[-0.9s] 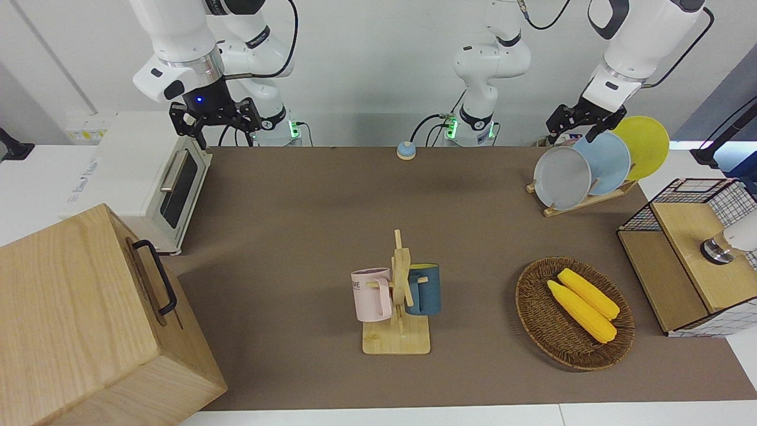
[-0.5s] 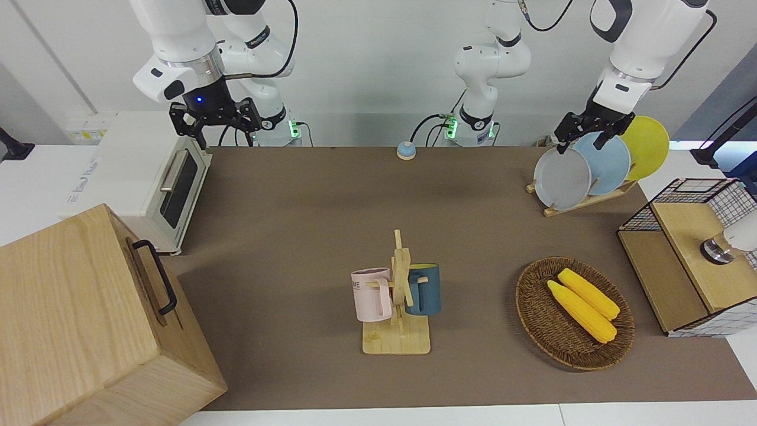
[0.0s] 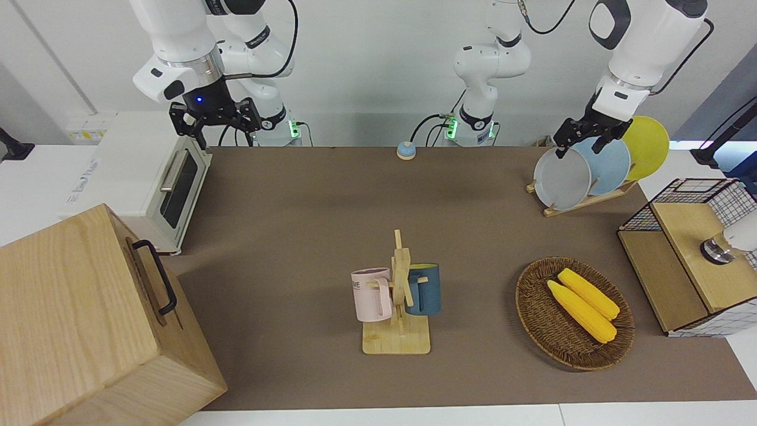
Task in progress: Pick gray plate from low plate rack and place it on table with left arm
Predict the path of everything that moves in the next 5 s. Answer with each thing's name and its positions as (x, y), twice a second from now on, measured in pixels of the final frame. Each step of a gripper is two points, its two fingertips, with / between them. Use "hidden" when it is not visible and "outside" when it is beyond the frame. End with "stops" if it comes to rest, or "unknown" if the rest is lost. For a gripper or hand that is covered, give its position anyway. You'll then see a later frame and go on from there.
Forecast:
gray plate: (562, 178) (562, 178) (562, 178) (562, 178) (562, 178) (563, 178) (565, 178) (562, 176) (558, 174) (546, 177) (517, 191)
robot's left gripper: (560, 156)/(594, 151) (561, 164)/(595, 156) (563, 157)/(597, 148) (567, 158)/(599, 148) (566, 165)/(597, 156) (577, 164)/(582, 162) (579, 163)/(583, 162) (582, 158)/(586, 156) (574, 156)/(578, 155) (541, 158)/(545, 157) (518, 177)/(521, 177)

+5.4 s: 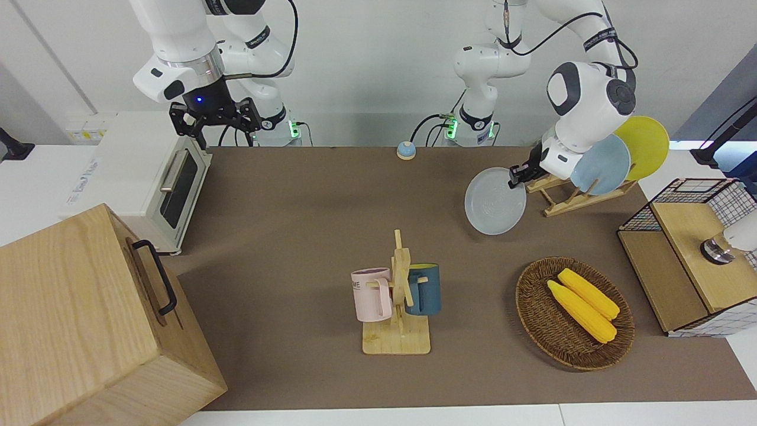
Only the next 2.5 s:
gray plate: (494, 201) (479, 197) (474, 200) stops
robot's left gripper: (505, 187)/(509, 187) (495, 183)/(499, 183) (487, 182)/(498, 180) (484, 183)/(506, 179) (505, 184)/(533, 179) (534, 169)/(566, 162)

